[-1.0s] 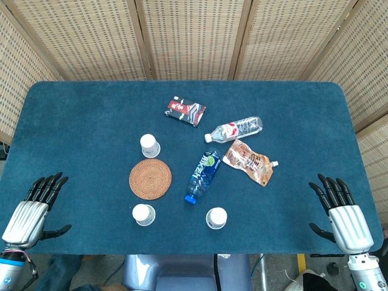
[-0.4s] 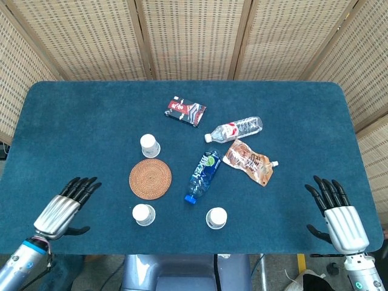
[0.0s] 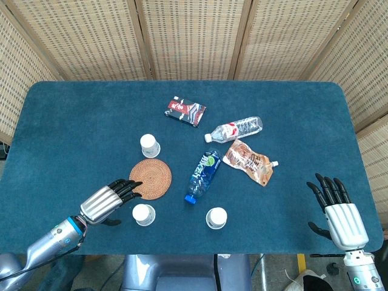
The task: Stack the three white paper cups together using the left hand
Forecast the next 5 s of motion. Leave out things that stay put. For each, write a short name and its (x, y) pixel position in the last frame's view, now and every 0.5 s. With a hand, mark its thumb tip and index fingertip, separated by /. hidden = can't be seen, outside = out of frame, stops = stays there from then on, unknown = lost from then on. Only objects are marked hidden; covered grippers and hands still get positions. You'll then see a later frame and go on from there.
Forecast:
white paper cup: (144, 215) (144, 215) (150, 208) (186, 205) (209, 212) (217, 217) stops
white paper cup: (150, 146) (150, 146) (150, 146) (150, 146) (150, 146) (150, 146) (150, 146) (150, 146) (150, 146) (153, 146) (160, 147)
left robot hand: (121, 222)/(142, 195) (135, 224)/(153, 202) (144, 216)/(156, 201) (177, 213)/(193, 200) (200, 218)/(218, 206) (211, 222)/(232, 209) (206, 212)/(241, 189) (180, 164)/(201, 133) (150, 148)/(160, 120) (150, 152)/(156, 130) (157, 155)/(162, 137)
right robot hand: (309, 222)/(307, 182) (310, 221)/(309, 181) (313, 218)/(314, 177) (317, 215)/(320, 174) stops

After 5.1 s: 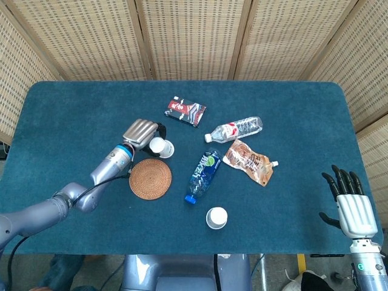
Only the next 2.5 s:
white paper cup: (162, 147) (201, 206) (211, 212) (218, 216) stops
left robot hand: (158, 155)/(164, 138) (192, 214)/(207, 198) (204, 220)/(219, 206) (210, 220)/(229, 203) (193, 202)/(224, 168) (132, 159)/(141, 115)

